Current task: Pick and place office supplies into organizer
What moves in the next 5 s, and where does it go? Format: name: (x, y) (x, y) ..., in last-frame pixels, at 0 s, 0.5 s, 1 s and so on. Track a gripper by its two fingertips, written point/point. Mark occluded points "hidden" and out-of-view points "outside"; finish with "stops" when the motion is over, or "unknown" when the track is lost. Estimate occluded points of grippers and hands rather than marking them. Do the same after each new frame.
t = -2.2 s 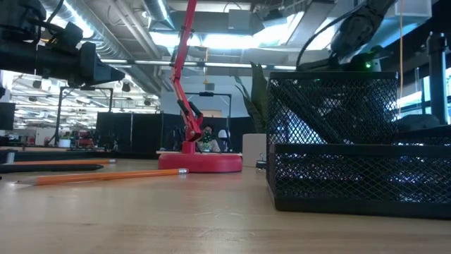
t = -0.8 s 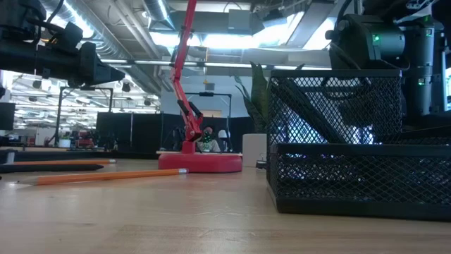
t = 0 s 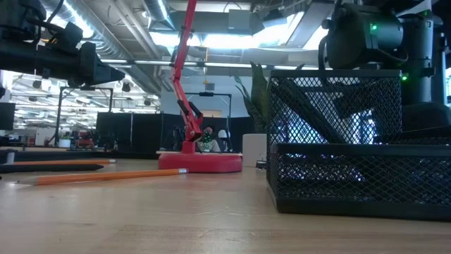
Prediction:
robot's right gripper: (403, 184)/(402, 179) (392, 169)/(389, 166) (405, 122)/(388, 122) (421, 157)/(400, 157) (411, 167)/(391, 165) (422, 167)/(397, 166) (428, 168)/(392, 165) (426, 168)/(390, 167) (439, 187)/(403, 185) (429, 191)/(410, 190) (425, 190)/(409, 188)

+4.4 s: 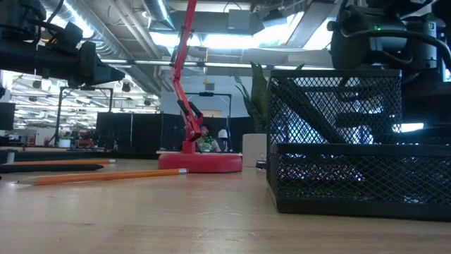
blue-handled scissors: hidden hidden hidden hidden (345, 83) hidden hidden hidden (321, 74) (301, 101) (295, 102)
robot's right gripper: (431, 191)/(408, 190) (427, 192)/(411, 190) (400, 182)/(386, 179) (364, 132)/(355, 129) outside outside outside outside (289, 29)/(287, 41) (284, 31)/(282, 48) outside/(290, 6)

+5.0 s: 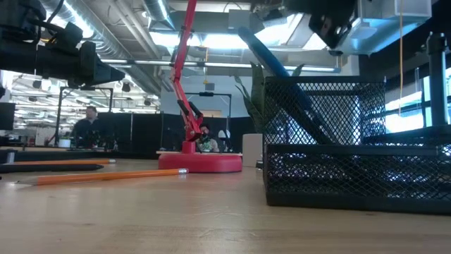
blue-handled scissors: (295, 102) (295, 102) (295, 102) (295, 102) (295, 102) (295, 102) (295, 102) (285, 102) (264, 100) (247, 99) (247, 99)
black mesh desk organizer: (359, 145) (359, 145) (359, 145) (359, 145) (359, 145) (359, 145) (359, 145) (353, 144) (340, 143) (330, 142) (330, 142)
robot's right gripper: outside/(290, 6) outside outside outside outside outside outside outside (407, 189)/(411, 184) (385, 193)/(386, 190) (351, 187)/(354, 184)

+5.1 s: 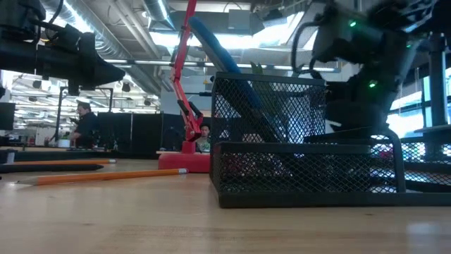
blue-handled scissors: (247, 99) (247, 99) (247, 99) (247, 99) (247, 99) (247, 99) (247, 99) (249, 99) (254, 97) (266, 86) (266, 86)
black mesh desk organizer: (330, 142) (330, 142) (330, 142) (330, 142) (330, 142) (330, 142) (330, 142) (332, 142) (336, 143) (338, 145) (339, 145)
robot's left gripper: (123, 77)/(125, 74) (124, 47)/(121, 42) (121, 30)/(117, 26) (161, 51)/(159, 49) (206, 65)/(206, 65) (225, 74)/(226, 74) (225, 91)/(226, 91) (231, 125)/(234, 124) (246, 131)/(248, 129) (242, 111)/(243, 105) (254, 86)/(257, 82)
robot's right gripper: (344, 185)/(347, 182) (327, 182)/(330, 180) (313, 163)/(316, 163) (308, 141)/(311, 143) (322, 114)/(323, 117) (324, 123)/(324, 127) (338, 147)/(335, 151) (349, 160)/(345, 163) (385, 166)/(375, 171) (429, 145)/(409, 156) (408, 113)/(393, 127)

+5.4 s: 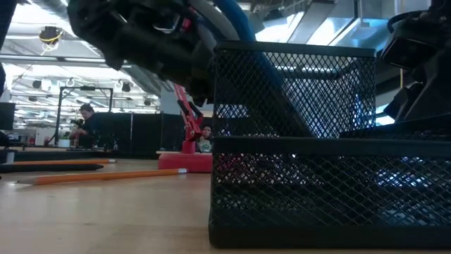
robot's left gripper: (262, 97)/(263, 96) (279, 82)/(279, 82) (285, 82)/(285, 82) (292, 69)/(292, 69) (291, 139)/(291, 139) (320, 133)/(320, 133) (325, 152)/(325, 152) (314, 167)/(314, 167) (313, 175)/(312, 175) (314, 179)/(314, 179) (314, 179)/(314, 179)
robot's right gripper: (410, 129)/(396, 138) (391, 128)/(381, 136) (377, 129)/(370, 137) (379, 134)/(372, 141) (380, 135)/(373, 142) (381, 137)/(375, 144) (382, 138)/(375, 145) (382, 139)/(376, 146) (426, 147)/(407, 154) (399, 157)/(386, 158) (366, 147)/(364, 153)

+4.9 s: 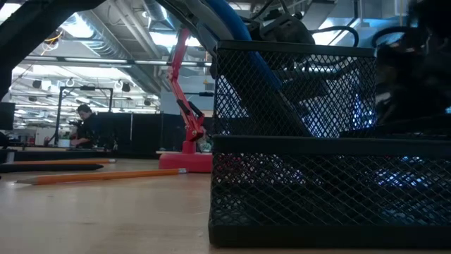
robot's right gripper: (368, 148)/(363, 150) (359, 144)/(364, 159) (345, 136)/(356, 156) (340, 155)/(356, 167) (331, 167)/(350, 180) (333, 165)/(351, 183) (348, 168)/(366, 189) (342, 166)/(358, 186) (329, 160)/(345, 179) (334, 162)/(346, 178) (337, 166)/(343, 175)

